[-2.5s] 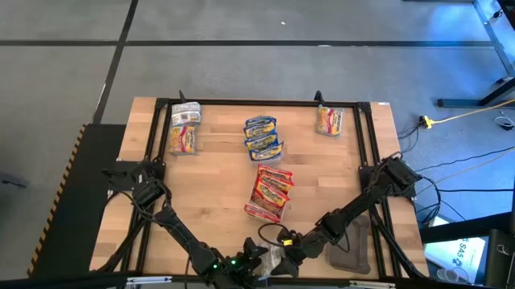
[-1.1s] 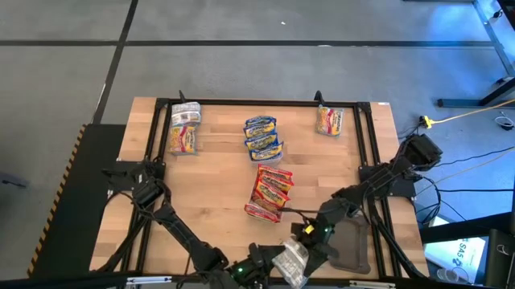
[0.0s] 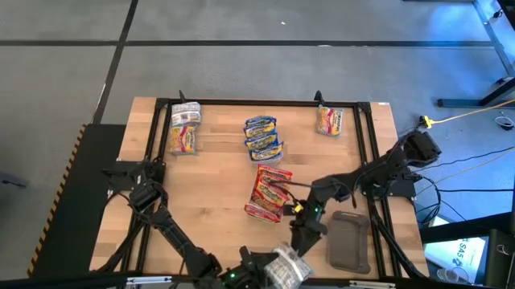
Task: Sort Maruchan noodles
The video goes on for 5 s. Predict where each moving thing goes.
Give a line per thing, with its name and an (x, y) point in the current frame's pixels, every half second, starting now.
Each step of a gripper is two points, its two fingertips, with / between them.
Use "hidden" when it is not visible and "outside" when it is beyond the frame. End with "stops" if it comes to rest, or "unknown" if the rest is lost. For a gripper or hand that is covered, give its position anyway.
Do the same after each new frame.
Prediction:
yellow and pink noodle packet: (288, 268) (291, 264) (292, 245) (290, 229) (293, 227) (294, 222) (295, 218) (295, 218) (308, 218) (330, 221) (337, 221)
robot's left gripper: (278, 256)/(279, 260) (284, 254)/(286, 262) (284, 241)/(285, 250) (277, 222)/(280, 230) (280, 224)/(282, 232) (281, 219)/(284, 227) (282, 217)/(284, 225) (282, 217)/(285, 225) (277, 216)/(279, 224) (275, 221)/(276, 229) (284, 223)/(285, 232)
robot's right gripper: (298, 256)/(291, 254) (292, 239)/(285, 233) (302, 212)/(295, 201) (310, 198)/(304, 179) (308, 210)/(301, 191) (302, 231)/(296, 211) (295, 229)/(291, 209) (293, 224)/(292, 217) (310, 223)/(309, 218) (344, 226)/(344, 221) (351, 228)/(351, 223)

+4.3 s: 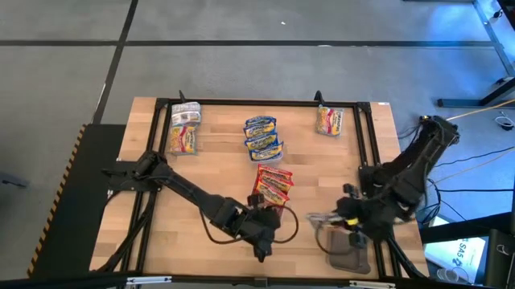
yellow and pink noodle packet: (327, 221) (334, 221) (341, 221) (344, 222) (348, 221) stops
yellow and pink noodle packet: (183, 140) (183, 140) (183, 140) (183, 140) (183, 140) (183, 140) (183, 140) hidden hidden (183, 140) (185, 154)
robot's left gripper: (274, 220)/(275, 228) (278, 221)/(280, 229) (285, 222)/(287, 231) (287, 221)/(288, 230) (287, 222)/(288, 231) (289, 223)/(291, 232) (253, 215)/(255, 223) (223, 174)/(225, 180) (188, 144)/(192, 148) (176, 135)/(180, 139) (183, 157)/(187, 161)
robot's right gripper: (330, 223)/(330, 218) (354, 229)/(354, 224) (348, 226)/(348, 221) (344, 223)/(344, 218) (348, 227)/(348, 216) (353, 227)/(354, 214) (322, 235)/(322, 222) (299, 221)/(299, 208) (294, 213)/(295, 200) (290, 211)/(292, 199) (293, 218)/(294, 206)

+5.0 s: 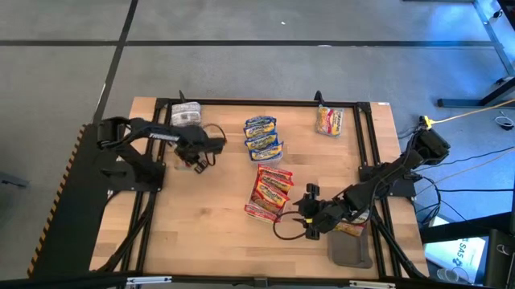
yellow and pink noodle packet: (185, 154) (199, 193) (208, 205) (218, 216) stops
tray of blue noodle packets: (263, 140) (263, 140) (263, 140) (263, 140) (263, 140) (265, 136) (265, 129) stops
tray of red noodle packets: (270, 194) (270, 194) (270, 194) (270, 194) (270, 194) (270, 194) (270, 194) (270, 194) (270, 194) (268, 185) (267, 178)
robot's left gripper: (183, 157)/(187, 161) (198, 195)/(202, 199) (224, 208)/(227, 212) (230, 168)/(233, 172) (239, 149)/(242, 153) (247, 142)/(250, 145) (247, 132)/(250, 135) (240, 158)/(241, 162) (247, 196)/(248, 200) (251, 194)/(252, 199) (248, 183)/(250, 187)
robot's right gripper: (293, 218)/(294, 206) (295, 224)/(295, 211) (294, 217)/(295, 205) (296, 185)/(300, 174) (288, 154)/(292, 144) (282, 156)/(285, 146) (281, 142)/(285, 133) (297, 169)/(300, 159) (292, 203)/(294, 192) (284, 193)/(288, 183) (282, 181)/(287, 172)

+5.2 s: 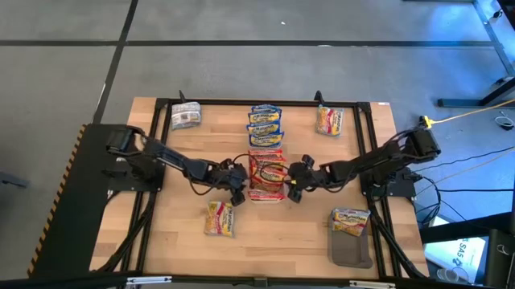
yellow and pink noodle packet: (220, 218) (223, 225) (236, 232) (254, 226) (261, 225) (262, 223) (262, 222) (262, 225) (262, 231) stops
robot's left gripper: (246, 182)/(247, 187) (221, 209)/(222, 214) (238, 227)/(240, 232) (246, 229)/(247, 235) (241, 239)/(242, 245) (263, 249)/(264, 255) (257, 226)/(258, 232) (254, 220)/(256, 225) (253, 236)/(256, 241) (247, 240)/(249, 246) (245, 238)/(246, 244)
robot's right gripper: (283, 182)/(287, 172) (291, 219)/(292, 207) (290, 239)/(289, 226) (287, 244)/(286, 231) (280, 234)/(280, 222) (276, 225)/(277, 213) (285, 249)/(282, 237) (276, 243)/(275, 230) (285, 232)/(285, 220) (284, 248)/(287, 237) (272, 239)/(280, 229)

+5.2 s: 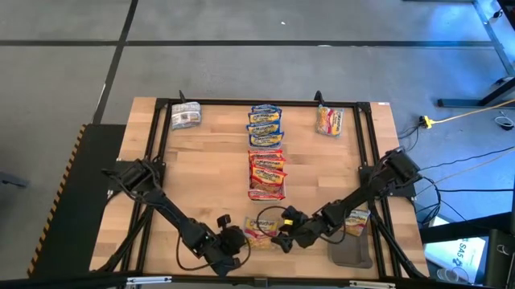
yellow and pink noodle packet: (261, 233) (260, 233) (258, 235) (258, 236) (259, 240) (265, 242) (268, 241) (267, 236) (283, 218) (278, 222) (274, 224)
robot's left gripper: (245, 238)/(246, 243) (250, 239)/(251, 245) (250, 239)/(251, 245) (252, 241)/(253, 247) (247, 248)/(247, 254) (254, 239)/(255, 249) (258, 233)/(260, 247) (257, 232)/(258, 246) (256, 222)/(258, 238) (272, 221)/(274, 238) (278, 222)/(278, 238)
robot's right gripper: (271, 238)/(279, 229) (264, 235)/(271, 225) (260, 240)/(264, 229) (261, 239)/(264, 230) (262, 244)/(263, 237) (275, 247)/(275, 240) (275, 245)/(275, 238) (274, 241)/(274, 234) (293, 224)/(293, 215) (290, 235)/(289, 225) (282, 230)/(281, 221)

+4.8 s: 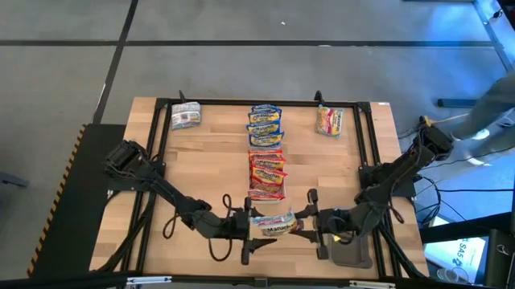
yellow and pink noodle packet: (274, 225) (274, 224) (270, 231) (271, 228) (272, 226) (272, 226) (286, 230) (320, 238) (334, 237) (340, 231) (347, 226)
robot's left gripper: (277, 223)/(277, 240) (278, 225)/(278, 235) (272, 232)/(272, 240) (270, 228)/(271, 236) (270, 227)/(270, 235) (269, 227)/(270, 235) (267, 228)/(268, 240) (261, 237)/(261, 250) (262, 235)/(262, 247) (264, 231)/(265, 243) (265, 229)/(266, 241)
robot's right gripper: (286, 232)/(285, 222) (282, 230)/(281, 220) (295, 237)/(291, 214) (289, 231)/(284, 208) (274, 235)/(271, 214) (271, 236)/(269, 219) (275, 232)/(274, 226) (320, 240)/(319, 234) (350, 244)/(351, 238) (348, 236)/(349, 230) (342, 231)/(343, 225)

